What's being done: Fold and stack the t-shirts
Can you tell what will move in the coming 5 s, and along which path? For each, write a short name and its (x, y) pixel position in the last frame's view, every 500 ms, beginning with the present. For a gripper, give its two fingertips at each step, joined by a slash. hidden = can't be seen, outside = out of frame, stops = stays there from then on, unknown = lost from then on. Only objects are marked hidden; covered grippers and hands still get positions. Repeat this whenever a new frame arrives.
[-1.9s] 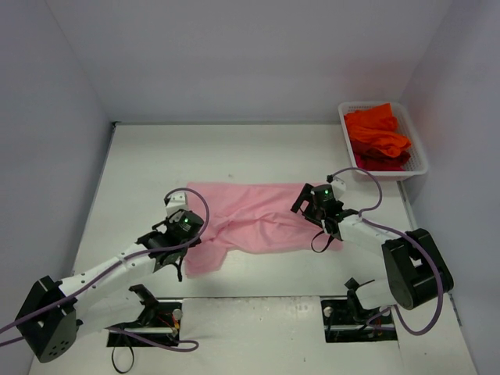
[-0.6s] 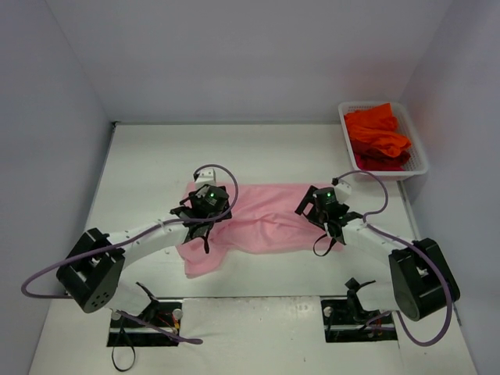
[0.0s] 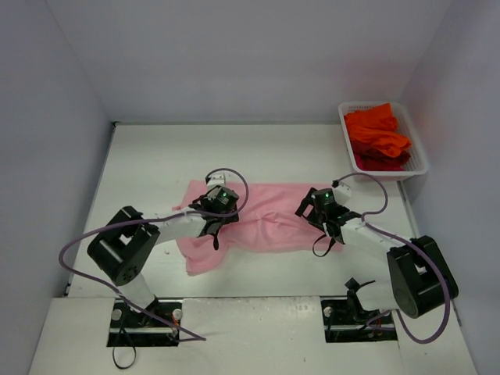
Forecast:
pink t-shirt: (252, 221) (248, 217) (243, 218) (242, 219) (242, 219) (243, 219) (248, 219) stops
robot's left gripper: (219, 214)/(232, 212) (210, 209)/(223, 206) (206, 211)/(218, 207) (205, 211)/(218, 208) (200, 214)/(212, 210) (195, 218)/(208, 214) (194, 219)/(206, 215) (190, 219)/(203, 215) (190, 219)/(202, 215) (187, 211)/(200, 207) (195, 217)/(208, 213)
robot's right gripper: (300, 211)/(320, 224) (302, 211)/(322, 224) (295, 206)/(317, 217) (275, 212)/(297, 222) (277, 214)/(299, 224) (279, 212)/(300, 224) (286, 213)/(307, 226) (290, 213)/(312, 224) (287, 204)/(310, 213) (291, 204)/(316, 214) (286, 211)/(311, 220)

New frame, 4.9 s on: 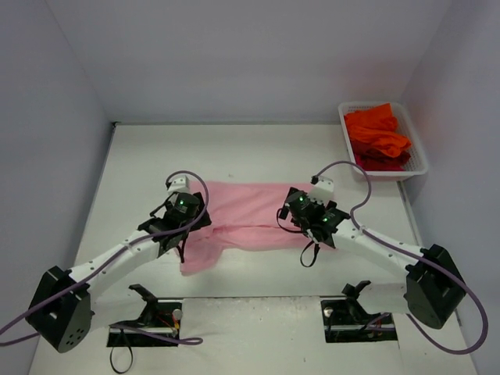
pink t-shirt: (249, 220) (249, 220) (248, 220) (248, 216) (245, 210) (238, 205) (235, 205) stops
robot's left gripper: (193, 217)/(206, 213) (203, 205)/(215, 201) (201, 201)/(213, 197) (206, 198)/(217, 194) (200, 191)/(211, 186) (192, 190)/(202, 184) (184, 193)/(194, 186) (179, 190)/(192, 182) (171, 187)/(186, 179) (182, 214)/(197, 206) (181, 230)/(196, 221)
robot's right gripper: (287, 211)/(311, 220) (298, 203)/(320, 216) (292, 206)/(313, 216) (294, 202)/(315, 213) (295, 201)/(316, 213) (284, 193)/(305, 203) (278, 188)/(300, 196) (280, 186)/(302, 194) (287, 182)/(310, 191) (288, 196)/(311, 205) (287, 202)/(310, 210)

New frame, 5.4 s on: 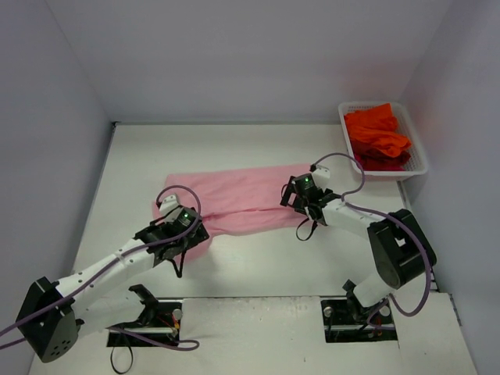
robot's left gripper: (186, 239)/(202, 231) (184, 250)/(199, 241) (181, 255)/(196, 245) (184, 254)/(200, 245) (188, 253)/(203, 244) (188, 255)/(203, 247) (188, 254)/(204, 246) (189, 253)/(204, 244) (190, 252)/(205, 243) (190, 252)/(204, 244) (190, 251)/(200, 245)
robot's right gripper: (286, 201)/(309, 209) (285, 201)/(307, 210) (286, 202)/(308, 211) (287, 198)/(309, 207) (287, 199)/(309, 208) (289, 206)/(312, 215) (292, 206)/(314, 215) (294, 212)/(316, 222) (289, 216)/(310, 226) (284, 218)/(305, 226) (285, 218)/(305, 226)

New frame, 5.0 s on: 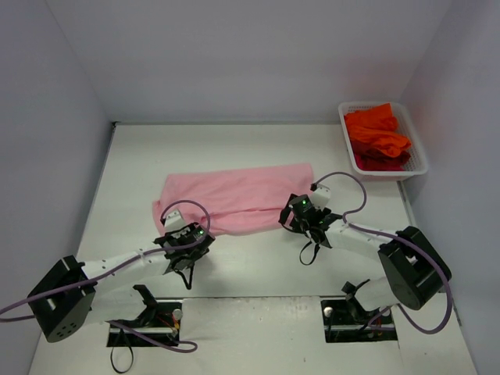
pink t-shirt: (233, 205) (232, 205) (232, 205) (232, 205) (232, 203) (231, 200) (232, 198) (233, 195) (234, 193) (234, 190) (234, 187)
robot's left gripper: (190, 251)/(200, 245) (193, 249)/(193, 249) (194, 247)/(194, 247) (194, 248)/(194, 248) (195, 240)/(195, 240) (186, 230)/(186, 230) (189, 217)/(189, 217) (190, 205)/(190, 205) (187, 197)/(187, 197) (187, 195)/(187, 195) (187, 192)/(187, 192)
robot's right gripper: (285, 218)/(305, 226) (293, 222)/(299, 225) (297, 224)/(297, 224) (295, 216)/(295, 216) (294, 210)/(294, 210) (294, 201)/(294, 201) (294, 195)/(294, 195) (294, 190)/(294, 190) (289, 184)/(289, 184) (291, 180)/(291, 180) (293, 178)/(293, 178)

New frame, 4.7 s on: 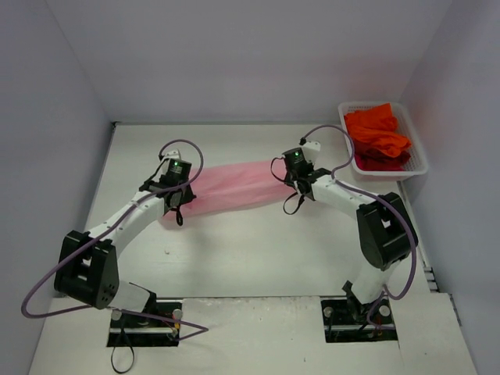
pink t-shirt: (234, 189) (234, 186) (234, 183) (234, 181) (234, 178) (234, 177) (234, 178) (234, 178) (234, 176) (234, 173) (235, 171)
robot's left gripper: (186, 196)/(186, 196) (187, 191)/(187, 191) (187, 185)/(187, 185) (187, 179)/(187, 179) (187, 174)/(187, 174) (186, 175)/(186, 175) (186, 175)/(186, 175) (186, 175)/(186, 175) (187, 174)/(187, 174) (186, 170)/(186, 170) (185, 169)/(185, 169)
robot's right gripper: (293, 178)/(293, 178) (294, 175)/(294, 175) (293, 171)/(293, 171) (292, 169)/(292, 169) (294, 166)/(294, 166) (293, 167)/(293, 167) (292, 166)/(292, 166) (292, 167)/(292, 167) (292, 167)/(292, 167) (291, 161)/(291, 161) (290, 159)/(290, 159)

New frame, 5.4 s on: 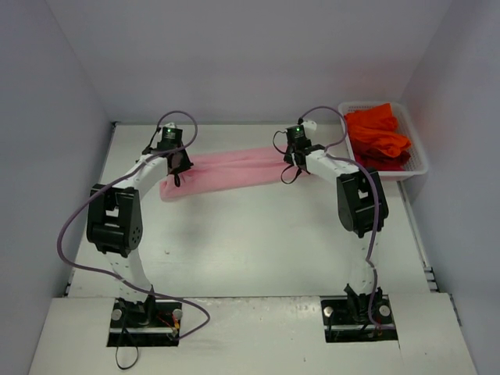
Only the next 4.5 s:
robot's left gripper: (186, 167)/(186, 167) (186, 169)/(186, 169) (182, 168)/(187, 166) (172, 170)/(190, 162) (172, 171)/(190, 162) (188, 169)/(208, 161) (191, 181)/(210, 173) (193, 186)/(212, 178) stops
robot's right gripper: (291, 158)/(291, 158) (290, 155)/(290, 155) (288, 156)/(294, 158) (281, 153)/(303, 159) (277, 145)/(299, 151) (268, 150)/(291, 154) (268, 157)/(291, 161) (269, 160)/(291, 164) (268, 157)/(290, 161) (268, 152)/(291, 156)

